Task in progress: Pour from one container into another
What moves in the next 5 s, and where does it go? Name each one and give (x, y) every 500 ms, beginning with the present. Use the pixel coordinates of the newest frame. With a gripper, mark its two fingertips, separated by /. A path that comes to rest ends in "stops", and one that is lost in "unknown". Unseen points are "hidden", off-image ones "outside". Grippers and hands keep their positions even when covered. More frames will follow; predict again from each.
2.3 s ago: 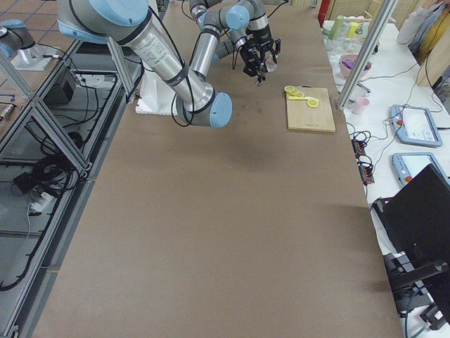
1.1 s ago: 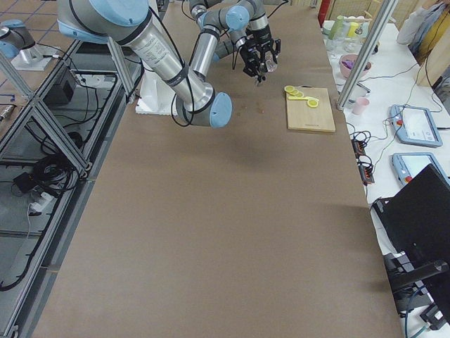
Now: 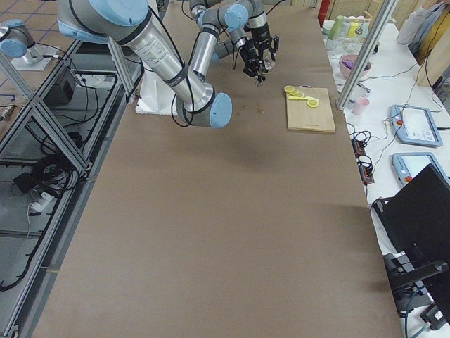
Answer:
small clear glass cup: (268, 62) (270, 63) (272, 64) (273, 73) (273, 85) (271, 100) (265, 116) (263, 131) (261, 145) (261, 153) (261, 157)
steel jigger: (259, 77) (260, 77) (260, 77) hidden hidden hidden (280, 52) (278, 53) (276, 54) (275, 56) (273, 58)
robot's left gripper: (265, 80)/(262, 82) (265, 80)/(262, 82) (265, 80)/(262, 82) (269, 77)/(265, 79) (281, 67)/(279, 69) (287, 58)/(284, 59) (284, 52)/(282, 54) (282, 53)/(280, 55) (280, 54)/(279, 56) (278, 58)/(277, 60) (276, 61)/(275, 62)
robot's right gripper: (265, 67)/(273, 63) (264, 65)/(273, 61) (267, 67)/(277, 63) (268, 75)/(278, 72) (269, 87)/(280, 85) (266, 103)/(277, 102) (260, 118)/(271, 118) (257, 134)/(267, 136) (257, 145)/(267, 148) (256, 157)/(265, 161) (258, 157)/(267, 161)

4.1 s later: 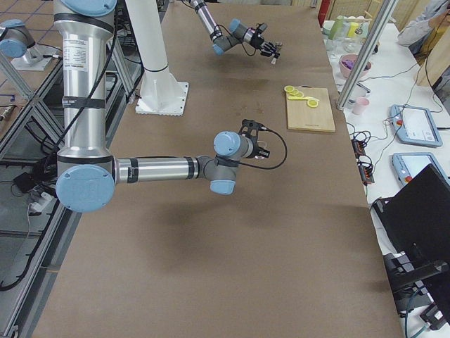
small clear glass cup: (261, 149) (261, 154) (261, 159) (261, 163) (259, 165) (258, 166) (258, 167) (259, 167) (262, 163) stops
steel jigger: (276, 54) (274, 57) (273, 59) (271, 61) stops
robot's left gripper: (280, 55)/(279, 57) (277, 59)/(276, 60) (276, 61)/(274, 63) (275, 63)/(274, 65) stops
robot's right gripper: (257, 149)/(267, 153) (256, 158)/(265, 162) (258, 156)/(268, 161) (257, 157)/(266, 162) (256, 159)/(265, 163) (256, 162)/(264, 166) (255, 163)/(263, 167) (258, 163)/(266, 167) (262, 156)/(271, 160) (266, 155)/(274, 159) (260, 158)/(267, 163)

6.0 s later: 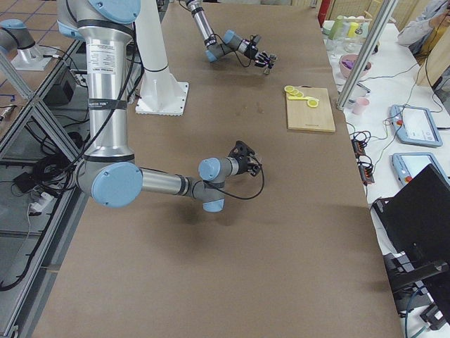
robot's left gripper: (274, 65)/(272, 67) (274, 65)/(272, 68) (274, 65)/(272, 68) (273, 65)/(272, 67) (273, 65)/(272, 67) (273, 65)/(271, 67) (273, 64)/(271, 67) (273, 62)/(270, 68) (273, 60)/(268, 67) (271, 56)/(266, 63) (268, 48)/(262, 55)

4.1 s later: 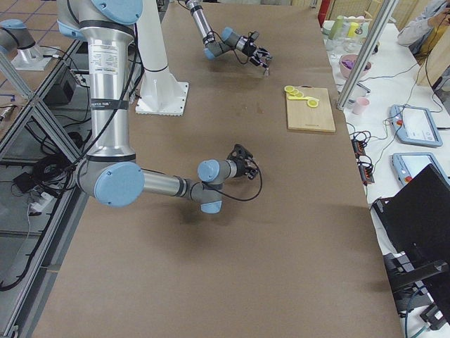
robot's left gripper: (272, 59)/(267, 66) (270, 54)/(265, 61) (266, 44)/(261, 51) (267, 35)/(261, 43) (271, 24)/(265, 33) (272, 20)/(266, 27) (263, 17)/(259, 23) (258, 15)/(257, 21) (253, 17)/(253, 23) (252, 10)/(252, 16) outside/(251, 6)
robot's right gripper: (251, 164)/(258, 170) (251, 164)/(258, 170) (248, 161)/(261, 172) (248, 160)/(261, 172) (254, 163)/(268, 175) (264, 162)/(278, 175) (267, 159)/(280, 172) (271, 172)/(282, 190) (270, 190)/(270, 213) (265, 204)/(260, 227) (258, 215)/(254, 239)

